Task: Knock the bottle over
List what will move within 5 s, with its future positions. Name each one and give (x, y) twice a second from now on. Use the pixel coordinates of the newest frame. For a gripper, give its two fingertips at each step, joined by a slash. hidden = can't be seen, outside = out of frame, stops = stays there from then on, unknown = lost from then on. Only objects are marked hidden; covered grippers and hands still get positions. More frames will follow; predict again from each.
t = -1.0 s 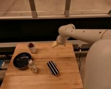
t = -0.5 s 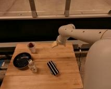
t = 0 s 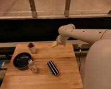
small clear plastic bottle with white cap: (33, 67) (33, 67) (33, 67) (33, 67) (33, 67) (33, 67) (33, 67) (33, 67) (33, 67) (31, 65) (30, 63)
robot's right gripper: (53, 48)/(63, 46) (53, 48)/(63, 46) (56, 47)/(60, 47) (56, 46)/(57, 46) (49, 54)/(50, 53) (47, 59)/(47, 58) (46, 59)/(47, 59) (41, 67)/(42, 66) (38, 72)/(39, 71) (33, 71)/(33, 71) (33, 64)/(34, 64)

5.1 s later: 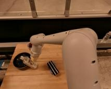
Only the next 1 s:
small clear plastic bottle with white cap: (29, 63) (33, 65) (37, 66)
robot's right gripper: (33, 62)/(34, 62) (33, 57)/(34, 56) (34, 56)/(37, 55)

